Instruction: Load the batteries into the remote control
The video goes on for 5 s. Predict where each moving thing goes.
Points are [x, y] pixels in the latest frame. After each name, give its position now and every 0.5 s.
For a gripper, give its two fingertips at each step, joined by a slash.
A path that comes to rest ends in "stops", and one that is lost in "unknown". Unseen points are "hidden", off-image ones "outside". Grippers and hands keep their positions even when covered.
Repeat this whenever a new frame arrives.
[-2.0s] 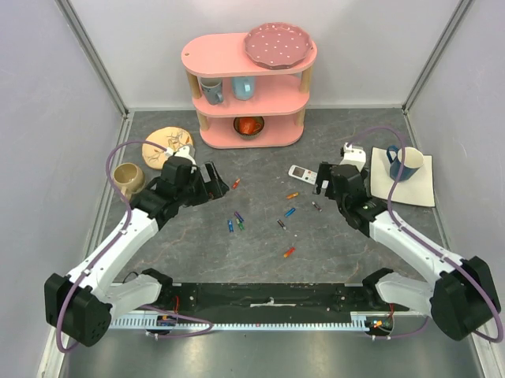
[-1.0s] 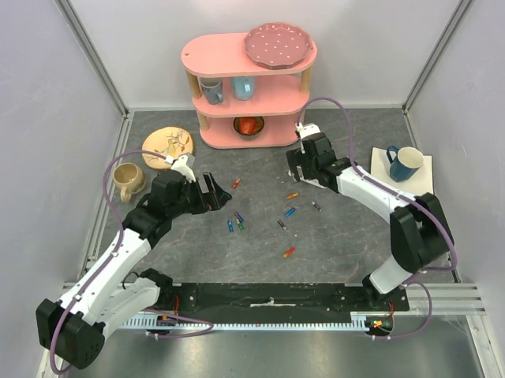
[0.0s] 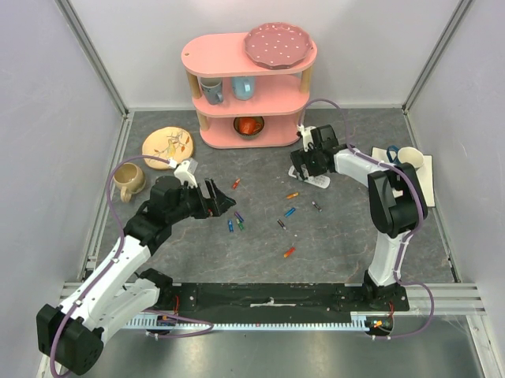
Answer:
white remote control: [309, 176] [308, 181] [306, 184] [282, 182] [263, 202] [260, 218] stops
robot's left gripper: [215, 203]/[234, 201] [216, 204]/[234, 202] [216, 204]/[234, 202] [206, 195]/[226, 191] [193, 197]/[213, 189] [193, 201]/[212, 193] [195, 207]/[217, 197] [227, 211]/[250, 207] [251, 207]/[274, 203] [248, 212]/[270, 207] [247, 216]/[269, 212]
robot's right gripper: [299, 178]/[319, 170] [298, 184]/[315, 178] [300, 186]/[311, 183] [284, 177]/[296, 175] [253, 207]/[266, 208] [255, 220]/[268, 221] [251, 217]/[272, 219] [274, 208]/[300, 203] [289, 211]/[315, 203] [289, 213]/[315, 206] [291, 215]/[316, 208]

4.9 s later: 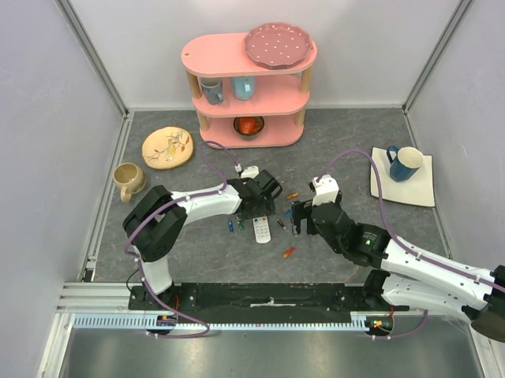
white remote control: [260, 222] [252, 212] [245, 202] [239, 203] [241, 204] [241, 205] [240, 206] [240, 206] [241, 208] [247, 206] [266, 203]
robot's left gripper: [247, 216]/[268, 212] [253, 215]/[263, 213] [251, 193]/[262, 190] [233, 189]/[236, 189] [243, 193]/[242, 192] [243, 192]/[241, 192] [243, 193]/[240, 194] [242, 192]/[240, 193] [242, 192]/[238, 194] [235, 183]/[237, 187] [226, 187]/[242, 183]
robot's right gripper: [291, 215]/[316, 208] [291, 215]/[316, 209] [286, 205]/[313, 198] [269, 197]/[286, 190] [259, 211]/[266, 202] [245, 220]/[250, 211] [237, 221]/[241, 214] [236, 221]/[237, 217] [237, 222]/[238, 218] [243, 217]/[248, 209] [272, 212]/[282, 203]

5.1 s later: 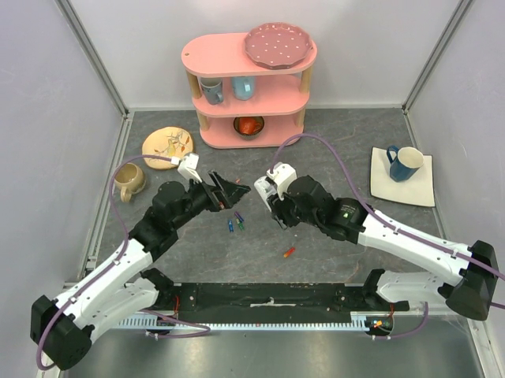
white remote control: [271, 202] [269, 204] [268, 205] [267, 205] [266, 206] [261, 207] [245, 209] [242, 209] [243, 221] [246, 221] [245, 215]
robot's left gripper: [232, 190]/[248, 187] [253, 198]/[269, 197] [260, 195]/[273, 195] [265, 195]/[276, 195] [272, 194]/[275, 194] [264, 194]/[267, 194] [244, 197]/[248, 198] [243, 194]/[246, 193] [243, 215]/[247, 215] [248, 212]/[252, 214] [247, 205]/[251, 206]
robot's right gripper: [272, 214]/[283, 205] [271, 216]/[281, 207] [269, 218]/[279, 209] [269, 218]/[279, 209] [268, 218]/[278, 209] [264, 220]/[285, 203] [276, 216]/[298, 211] [280, 214]/[299, 211] [271, 222]/[289, 219] [267, 229]/[276, 229] [257, 222]/[275, 213]

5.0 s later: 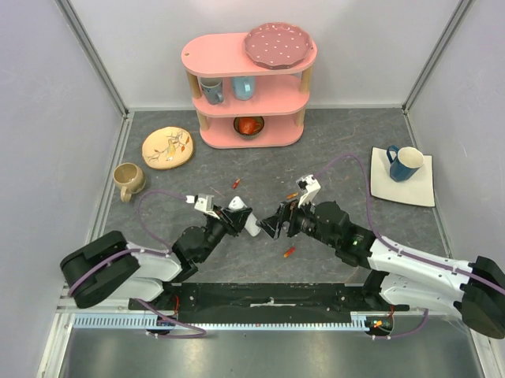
white remote control: [245, 216] [255, 206] [256, 212] [256, 212] [256, 213] [255, 214] [251, 213] [248, 212] [245, 212] [245, 217] [246, 219]
robot's left gripper: [247, 205]/[251, 207] [257, 193]/[261, 194] [260, 203]/[263, 204] [260, 203]/[263, 204] [259, 204]/[265, 205] [260, 206]/[264, 206] [254, 206]/[258, 207] [247, 201]/[251, 202] [246, 203]/[250, 203] [246, 207]/[250, 208] [247, 210]/[251, 211]
robot's right gripper: [258, 222]/[275, 214] [258, 231]/[276, 214] [255, 229]/[272, 211] [257, 230]/[265, 220] [258, 230]/[266, 219] [260, 231]/[267, 220] [257, 234]/[273, 213] [263, 227]/[281, 219] [274, 223]/[282, 224] [263, 226]/[269, 227] [258, 226]/[263, 227]

